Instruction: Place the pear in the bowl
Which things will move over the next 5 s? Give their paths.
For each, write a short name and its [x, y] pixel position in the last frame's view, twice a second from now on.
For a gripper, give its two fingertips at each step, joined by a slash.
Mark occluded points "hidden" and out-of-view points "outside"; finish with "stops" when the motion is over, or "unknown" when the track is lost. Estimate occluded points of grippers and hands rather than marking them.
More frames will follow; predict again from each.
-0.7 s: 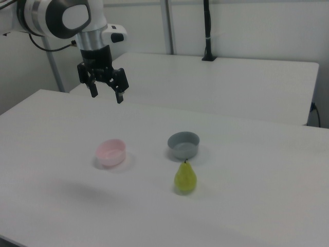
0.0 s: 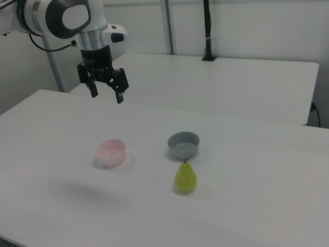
green pear: [186, 178] [186, 178] [186, 178] [186, 178] [186, 178] [186, 178] [182, 172] [172, 158] [163, 144] [140, 137] [116, 129]
gripper: [120, 102]/[97, 97] [120, 102]/[97, 97] [135, 105]/[108, 104] [168, 129]/[139, 130] [190, 159]/[163, 160] [197, 170]/[171, 169] [197, 177]/[174, 176] [195, 177]/[177, 176] [176, 148]/[157, 147] [129, 119]/[112, 116] [113, 122]/[97, 119]

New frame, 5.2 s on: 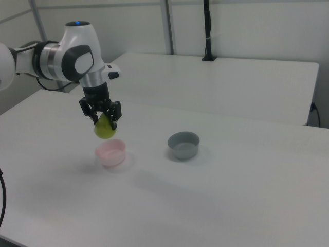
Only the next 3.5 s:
green pear: [105, 126] [107, 133] [108, 141] [111, 146] stops
gripper: [114, 128]/[99, 126] [117, 137]/[102, 134] [118, 144]/[103, 141] [120, 147]/[105, 144] [124, 143]/[105, 140] [122, 128]/[101, 124] [116, 113]/[97, 108] [132, 105]/[109, 100]

